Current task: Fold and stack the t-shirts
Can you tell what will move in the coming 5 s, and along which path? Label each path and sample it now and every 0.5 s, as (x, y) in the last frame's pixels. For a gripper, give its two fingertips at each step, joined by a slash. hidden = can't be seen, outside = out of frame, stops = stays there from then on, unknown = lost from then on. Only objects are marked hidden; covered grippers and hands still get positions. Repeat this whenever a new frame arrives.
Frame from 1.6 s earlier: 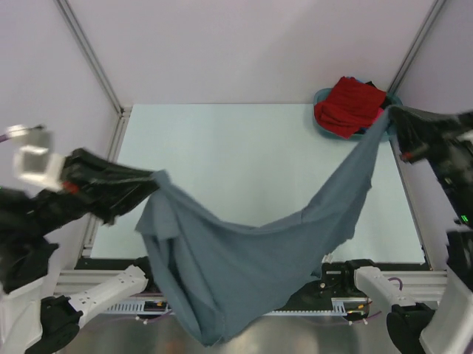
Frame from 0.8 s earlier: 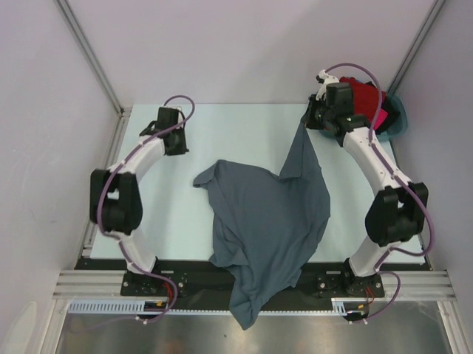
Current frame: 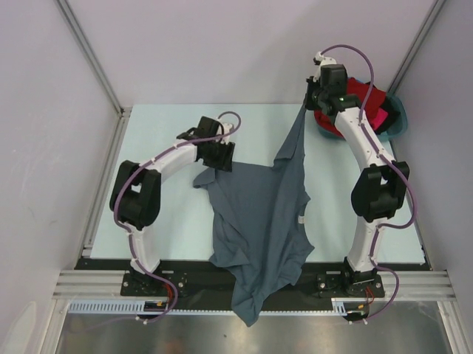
grey-blue t-shirt: (260, 220) (260, 220) (260, 220) (259, 210) (246, 165) (245, 171) (245, 176) stops
robot's left gripper: (219, 167)/(230, 170) (201, 170)/(212, 174) (205, 171)/(206, 172) (197, 154)/(197, 154) (165, 108)/(165, 108) (166, 125)/(172, 127) (202, 141)/(219, 143) (202, 189)/(219, 190) (211, 196)/(223, 198) (213, 193)/(216, 194) (205, 190)/(220, 196)
robot's right gripper: (305, 101)/(305, 101) (307, 106)/(307, 106) (308, 107)/(308, 107) (323, 95)/(323, 95) (326, 75)/(326, 75) (309, 94)/(325, 96) (303, 111)/(322, 112) (290, 138)/(307, 138) stops

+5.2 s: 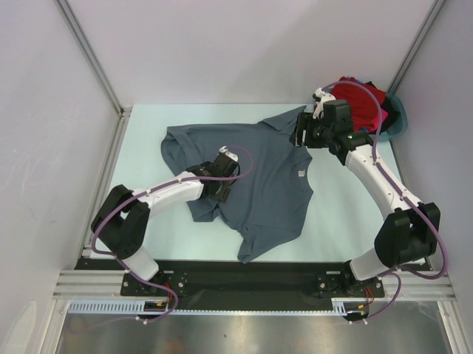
robot's left gripper: (206, 190)/(221, 196) (210, 192)/(210, 192) (178, 185)/(178, 185) (144, 215)/(169, 202) (156, 161)/(181, 152) (158, 127)/(179, 122) (170, 132)/(189, 129) (167, 133)/(186, 131) stops
robot's right gripper: (290, 139)/(307, 139) (289, 140)/(305, 140) (286, 142)/(301, 142) (279, 144)/(294, 143) (287, 128)/(302, 129) (292, 109)/(305, 112) (289, 128)/(302, 130) (296, 129)/(311, 128) (296, 123)/(311, 123) (295, 130)/(309, 130) (292, 131)/(305, 132)

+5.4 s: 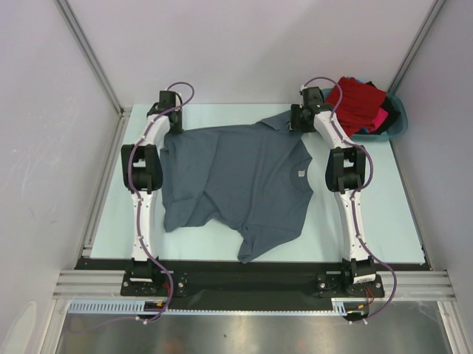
grey-blue t-shirt: (239, 178) (239, 178) (238, 177) (243, 166) (251, 155) (254, 163) (248, 219) (251, 294) (253, 234) (256, 218) (251, 206)
robot's left gripper: (174, 133)/(178, 133) (176, 133)/(176, 133) (174, 125)/(174, 125) (165, 100)/(165, 100) (148, 87)/(148, 87) (119, 103)/(119, 103) (117, 183)/(117, 183) (56, 278)/(56, 278) (159, 134)/(159, 134) (173, 144)/(173, 144) (180, 129)/(180, 129)
robot's right gripper: (292, 131)/(304, 132) (300, 131)/(300, 131) (295, 130)/(295, 130) (305, 105)/(305, 105) (333, 84)/(333, 84) (375, 96)/(375, 96) (421, 137)/(421, 137) (427, 175)/(427, 175) (341, 126)/(341, 126) (307, 132)/(307, 132) (293, 118)/(293, 118)

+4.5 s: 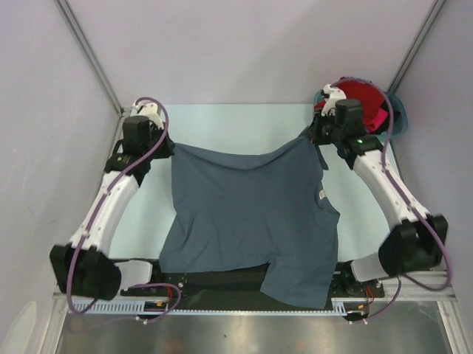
grey-blue t-shirt: (256, 218) (251, 206) (245, 190) (245, 196) (246, 202) stops
robot's left gripper: (173, 144)/(173, 144) (180, 129)/(180, 129) (174, 127)/(174, 127) (174, 150)/(174, 150) (173, 162)/(173, 162) (178, 179)/(178, 179) (164, 172)/(176, 171) (187, 150)/(198, 148) (192, 151)/(202, 149) stops
robot's right gripper: (307, 132)/(307, 132) (293, 118)/(293, 118) (292, 116)/(292, 116) (288, 137)/(288, 137) (294, 163)/(294, 163) (296, 173)/(296, 173) (294, 167)/(318, 170) (296, 151)/(313, 158) (297, 146)/(310, 153) (298, 151)/(310, 157) (302, 152)/(302, 152)

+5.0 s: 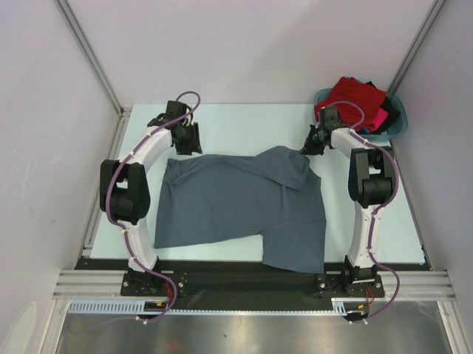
grey-blue t-shirt: (246, 204) (251, 190) (250, 194) stops
robot's left gripper: (192, 154)/(201, 152) (193, 158)/(202, 156) (195, 158)/(203, 157) (196, 158)/(204, 157) (196, 160)/(204, 159) (196, 161)/(204, 160) (197, 161)/(205, 160) (201, 163)/(209, 162) stops
robot's right gripper: (302, 153)/(302, 153) (303, 114)/(305, 115) (301, 127)/(305, 129) (297, 134)/(304, 135) (297, 134)/(305, 135) (300, 135)/(300, 135) (300, 128)/(300, 128) (292, 139)/(292, 139) (300, 165)/(300, 165) (307, 195)/(307, 195) (301, 201)/(326, 203)

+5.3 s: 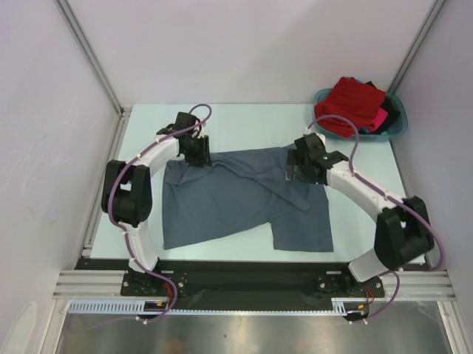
robot's right gripper: (291, 178)/(316, 180) (274, 169)/(295, 167) (268, 169)/(283, 167) (271, 172)/(276, 171) (272, 176)/(282, 174) (276, 181)/(286, 179) (281, 183)/(292, 180) (284, 179)/(288, 178) (281, 180)/(281, 180) (274, 204)/(276, 204) (265, 177)/(280, 173)

